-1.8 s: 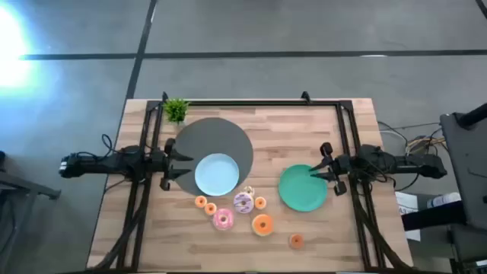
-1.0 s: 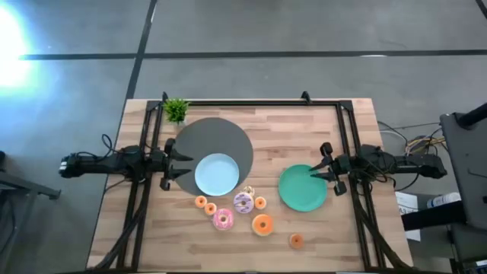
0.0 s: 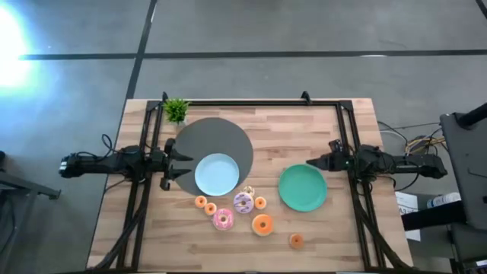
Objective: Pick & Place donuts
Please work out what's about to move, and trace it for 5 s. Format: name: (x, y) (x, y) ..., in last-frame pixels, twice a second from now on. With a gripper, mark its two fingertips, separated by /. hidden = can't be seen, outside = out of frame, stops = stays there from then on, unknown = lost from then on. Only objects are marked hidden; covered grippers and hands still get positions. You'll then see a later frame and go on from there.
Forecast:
small pink-frosted donut: (296, 241) (296, 241) (296, 241) (296, 241) (296, 241) (296, 238) (295, 220) (296, 198) (297, 185) (297, 183) (297, 181)
robot's left gripper: (193, 162)/(192, 170) (193, 162)/(192, 170) (193, 162)/(192, 170) (193, 162)/(192, 170) (193, 162)/(192, 170) (193, 162)/(192, 170) (193, 162)/(192, 170) (193, 162)/(192, 170) (187, 151)/(183, 156) (190, 140)/(187, 141) (217, 149)/(219, 150)
robot's right gripper: (307, 161)/(306, 161) (308, 183)/(307, 183) (312, 212)/(314, 206) (310, 242)/(307, 234) (303, 251)/(299, 241) (299, 246)/(298, 241) (298, 221)/(298, 221) (298, 191)/(298, 191) (297, 186)/(297, 186) (297, 183)/(298, 183) (298, 182)/(298, 182)

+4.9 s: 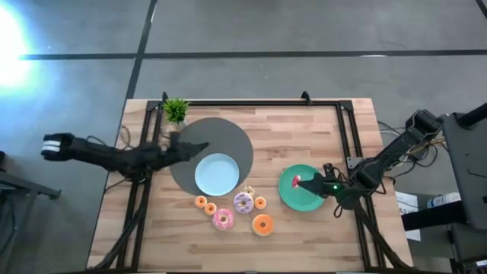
small pink-frosted donut: (297, 181) (297, 179) (296, 187) (291, 193) (289, 187) (288, 179) (289, 180) (290, 182) hidden hidden hidden
robot's left gripper: (211, 145)/(211, 145) (241, 158)/(243, 162) (249, 165)/(251, 169) (248, 165)/(251, 169) (248, 166)/(250, 171) (248, 166)/(250, 171) (248, 167)/(250, 171) (248, 167)/(250, 172) (248, 167)/(250, 172) (244, 176)/(247, 181) (231, 194)/(233, 200)
robot's right gripper: (297, 183)/(298, 183) (298, 180)/(298, 180) (296, 190)/(296, 190) (289, 195)/(289, 196) (290, 191)/(290, 191) (288, 178)/(288, 178) (286, 181)/(287, 181) (291, 183)/(295, 184) (299, 178)/(304, 177) (280, 208)/(279, 202) (264, 212)/(262, 207)

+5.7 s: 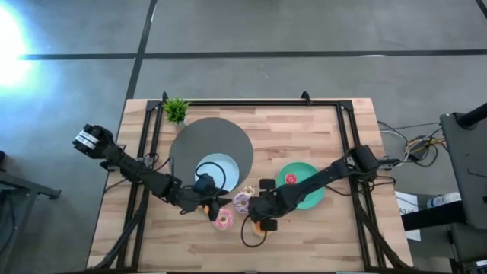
small blue-frosted donut: hidden hidden hidden (270, 172) (270, 167) (270, 161) hidden hidden hidden hidden (282, 191)
robot's left gripper: (228, 194)/(231, 200) (228, 193)/(231, 199) (229, 189)/(232, 196) (253, 171)/(257, 179) (263, 164)/(269, 171) (267, 159)/(272, 166) (269, 163)/(269, 164) (276, 180)/(276, 180) (287, 186)/(287, 187) (282, 186)/(280, 191) (259, 180)/(258, 186)
robot's right gripper: (260, 207)/(260, 201) (264, 200)/(264, 199) (271, 186)/(271, 186) (267, 166)/(267, 166) (270, 161)/(270, 161) (270, 159)/(270, 159) (274, 162)/(276, 163) (300, 148)/(305, 147) (305, 141)/(309, 140) (305, 142)/(309, 140) (299, 163)/(303, 160)

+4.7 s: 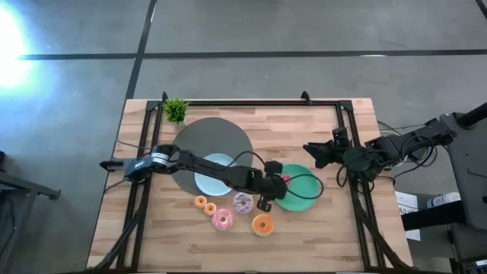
large purple donut: (243, 202) (243, 202) (242, 203) (241, 203) (239, 202) (236, 199) (234, 184) (232, 168) (228, 171) (226, 177) (226, 177)
robot's left gripper: (280, 182)/(279, 188) (241, 183)/(241, 189) (220, 190)/(221, 196) (214, 194)/(216, 199) (211, 195)/(213, 200) (209, 195)/(211, 200) (206, 186)/(208, 191) (204, 187)/(206, 192) (203, 186)/(205, 192) stops
robot's right gripper: (304, 146)/(308, 144) (290, 179)/(295, 174) (264, 196)/(268, 191) (246, 206)/(251, 200) (244, 205)/(249, 201) (242, 197)/(242, 197) (230, 169)/(230, 169) (235, 166)/(238, 162) (231, 178)/(235, 170) (230, 189)/(232, 181) (249, 209)/(246, 199)

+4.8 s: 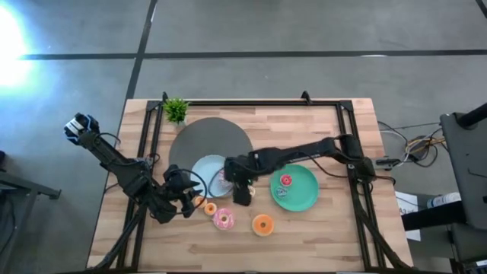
large chocolate-frosted donut: (263, 225) (263, 225) (263, 225) (263, 224) (261, 221) (249, 202) (242, 182) (241, 166) (241, 151) stops
robot's left gripper: (199, 185)/(202, 190) (200, 185)/(202, 190) (199, 185)/(202, 190) (200, 186)/(202, 191) (200, 186)/(202, 191) (200, 187)/(203, 192) (217, 184)/(219, 190) (223, 164)/(231, 172) (230, 159)/(238, 167) (233, 149)/(241, 157) (235, 153)/(236, 153)
robot's right gripper: (235, 195)/(235, 186) (263, 222)/(258, 213) (272, 237)/(267, 227) (270, 238)/(265, 229) (264, 230)/(264, 228) (251, 216)/(251, 216) (247, 168)/(247, 169) (244, 152)/(244, 152) (244, 145)/(244, 145) (243, 145)/(243, 145) (241, 150)/(242, 151)

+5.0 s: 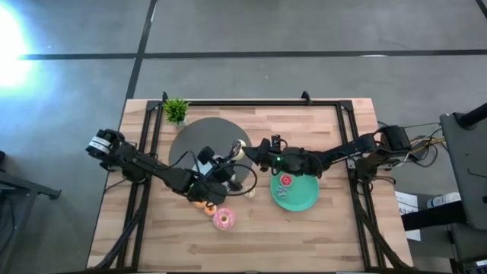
large chocolate-frosted donut: (238, 150) (212, 160) (210, 162) (208, 164) stops
large pink sprinkled donut: (223, 219) (223, 219) (223, 219) (223, 219) (223, 219) (223, 219) (223, 219) (224, 218) (225, 216) (214, 200) (208, 186)
robot's left gripper: (235, 153)/(236, 153) (209, 162)/(209, 162) (207, 162)/(207, 162) (207, 163)/(207, 166) (206, 166)/(207, 173) (204, 178)/(204, 186) (211, 218)/(209, 226) (221, 223)/(219, 230) (224, 220)/(222, 225) (217, 209)/(217, 209) (207, 185)/(207, 185)
robot's right gripper: (241, 150)/(242, 151) (262, 153)/(266, 151) (266, 152)/(270, 150) (266, 152)/(270, 150) (265, 154)/(269, 152) (268, 167)/(271, 163) (270, 191)/(272, 185) (260, 204)/(261, 198) (261, 202)/(262, 195) (260, 200)/(262, 193) (260, 199)/(261, 191)

